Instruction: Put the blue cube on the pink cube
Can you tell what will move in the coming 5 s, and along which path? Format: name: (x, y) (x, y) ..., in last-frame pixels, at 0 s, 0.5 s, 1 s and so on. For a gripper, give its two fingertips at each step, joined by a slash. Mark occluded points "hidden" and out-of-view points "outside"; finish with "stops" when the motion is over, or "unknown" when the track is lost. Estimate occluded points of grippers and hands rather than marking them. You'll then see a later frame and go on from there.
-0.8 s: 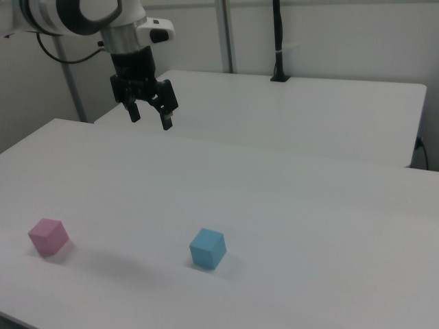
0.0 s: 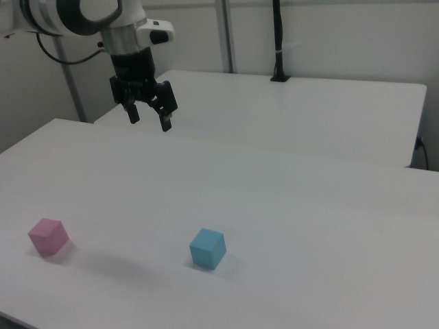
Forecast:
blue cube: (208, 249) (208, 249) (208, 249) (208, 249) (207, 248) (207, 248) (206, 247) (207, 248) (206, 249) (196, 243) (158, 218)
gripper: (165, 129)/(136, 122) (176, 139)/(142, 134) (197, 189)/(164, 182) (217, 228)/(186, 221) (226, 245)/(195, 238) (222, 248)/(194, 242) (224, 248)/(192, 241) (224, 246)/(192, 239) (221, 238)/(190, 230) (217, 243)/(187, 235) (207, 243)/(189, 239)

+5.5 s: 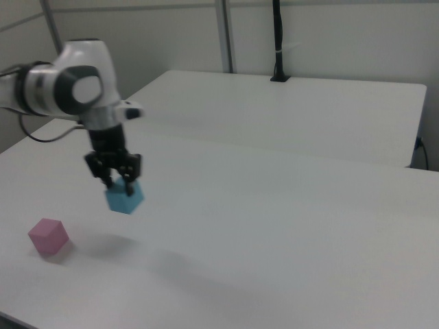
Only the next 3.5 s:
blue cube: (124, 195) (82, 204) (40, 213) (40, 216) (39, 218) stops
gripper: (127, 194)/(110, 192) (50, 191)/(35, 189) (39, 211)/(26, 208) (40, 218)/(24, 215) (45, 199)/(23, 194) (99, 140)/(77, 132) (162, 128)/(134, 121) (169, 128)/(140, 122)

